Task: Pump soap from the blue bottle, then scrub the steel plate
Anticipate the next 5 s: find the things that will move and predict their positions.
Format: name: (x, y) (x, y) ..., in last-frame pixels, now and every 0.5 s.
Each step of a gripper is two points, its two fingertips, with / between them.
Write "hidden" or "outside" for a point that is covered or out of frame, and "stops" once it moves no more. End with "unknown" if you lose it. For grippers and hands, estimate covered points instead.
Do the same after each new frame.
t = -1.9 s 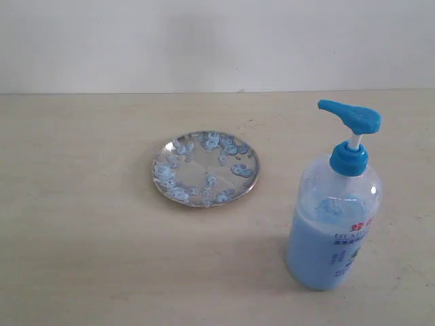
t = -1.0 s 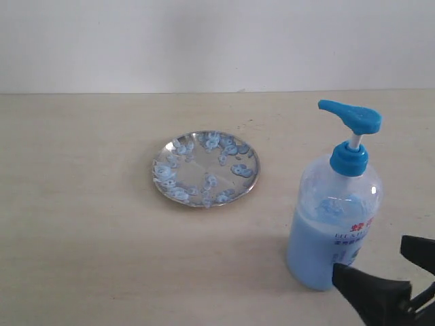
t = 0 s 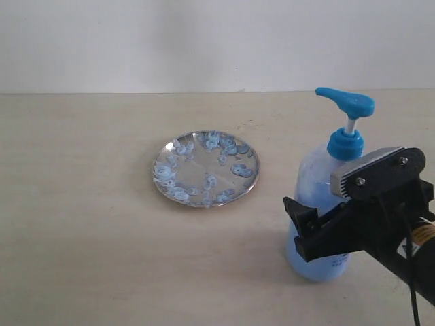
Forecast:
blue soap pump bottle: (331, 197) (325, 183) (311, 167) (313, 160) (323, 150) (303, 135) (318, 128) (317, 124) (306, 124) (294, 123) (296, 122)
robot's right gripper: (290, 199)/(350, 170) (293, 191)/(345, 165) (273, 170)/(322, 143) (281, 158)/(332, 138) (290, 150)/(339, 129) (269, 141)/(306, 114) (286, 133)/(324, 107) (286, 132)/(323, 109) (264, 138)/(294, 109) (264, 140)/(293, 111) (266, 143)/(295, 115)

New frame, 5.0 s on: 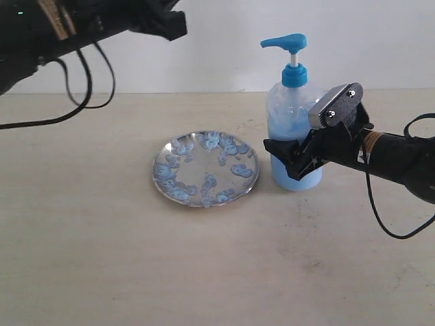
blue soap pump bottle: (296, 122) (296, 122) (296, 122) (281, 121) (279, 120) (279, 120) (279, 120) (280, 120) (280, 121) (281, 120) (290, 117)
robot's left gripper: outside (292, 6)/(294, 8) (310, 19)/(311, 21) (304, 29)/(306, 30) (298, 1)/(300, 3) outside/(290, 1) (273, 27)/(275, 29) (276, 45)/(278, 46) (276, 58)/(278, 59) outside (24, 62)/(28, 65)
robot's right gripper: (266, 143)/(295, 115) (268, 147)/(296, 118) (268, 148)/(296, 120) (254, 150)/(281, 119) (254, 150)/(280, 120) (254, 150)/(280, 120) (254, 151)/(281, 121) (255, 151)/(281, 121) (255, 152)/(282, 122) (254, 151)/(281, 121) (256, 126)/(298, 95)

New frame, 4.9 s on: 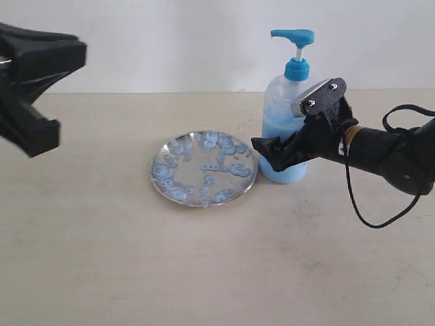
robot's left gripper: (80, 46)/(83, 49) outside outside outside outside outside (69, 151)/(73, 151) (204, 124)/(206, 125) (265, 150)/(266, 151) (237, 134)/(239, 135) (222, 156)/(223, 157)
robot's right gripper: (252, 140)/(292, 110) (337, 36)/(413, 5) outside outside outside (412, 234)/(412, 233) (425, 225)/(426, 225) outside stops

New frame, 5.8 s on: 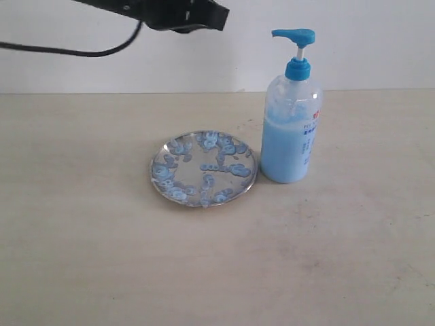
robot's left gripper: (219, 12)/(222, 13) (15, 30)/(19, 33) outside outside outside outside outside stops

